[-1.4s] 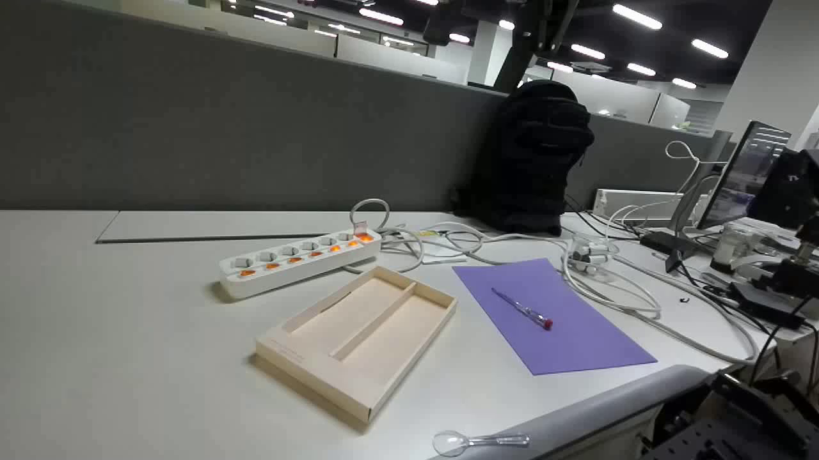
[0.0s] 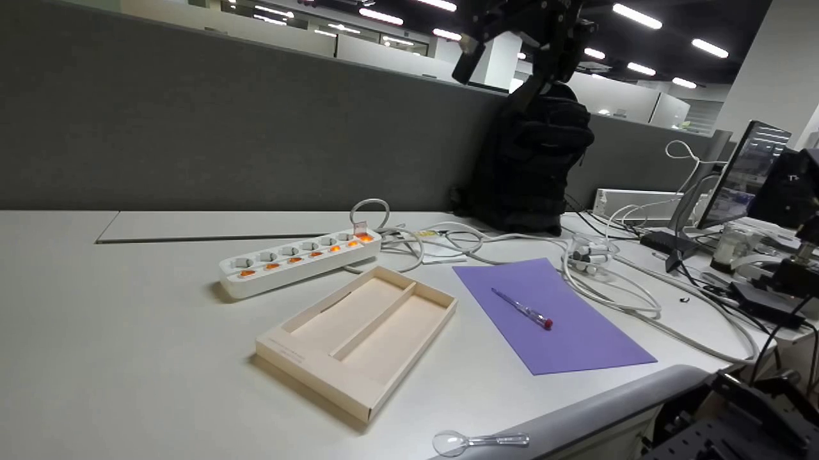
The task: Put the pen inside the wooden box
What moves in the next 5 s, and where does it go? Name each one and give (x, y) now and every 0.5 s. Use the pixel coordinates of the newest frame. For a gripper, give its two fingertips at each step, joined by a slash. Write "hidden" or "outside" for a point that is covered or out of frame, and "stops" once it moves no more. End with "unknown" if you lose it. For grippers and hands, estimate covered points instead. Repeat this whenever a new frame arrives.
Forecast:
black robot gripper: (459, 79)/(514, 110) (485, 92)/(553, 126) (509, 113)/(587, 148) (529, 184)/(590, 203) (543, 241)/(591, 248) (540, 259)/(587, 262) (537, 276)/(583, 275) (532, 288)/(575, 286) (529, 303)/(569, 299) (527, 317)/(561, 312) (533, 322)/(545, 319)

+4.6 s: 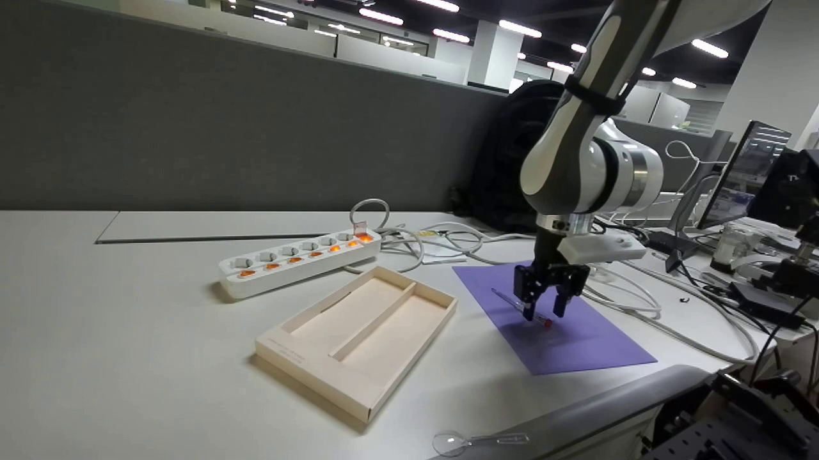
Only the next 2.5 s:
clear pen with red cap: (523, 309) (526, 306) (502, 280) (468, 283) (434, 287) (412, 289)
black robot gripper: (527, 319)/(558, 316) (532, 320)/(541, 318) (505, 293)/(514, 290) (471, 295)/(480, 293) (436, 298)/(445, 297) (413, 300)/(422, 299)

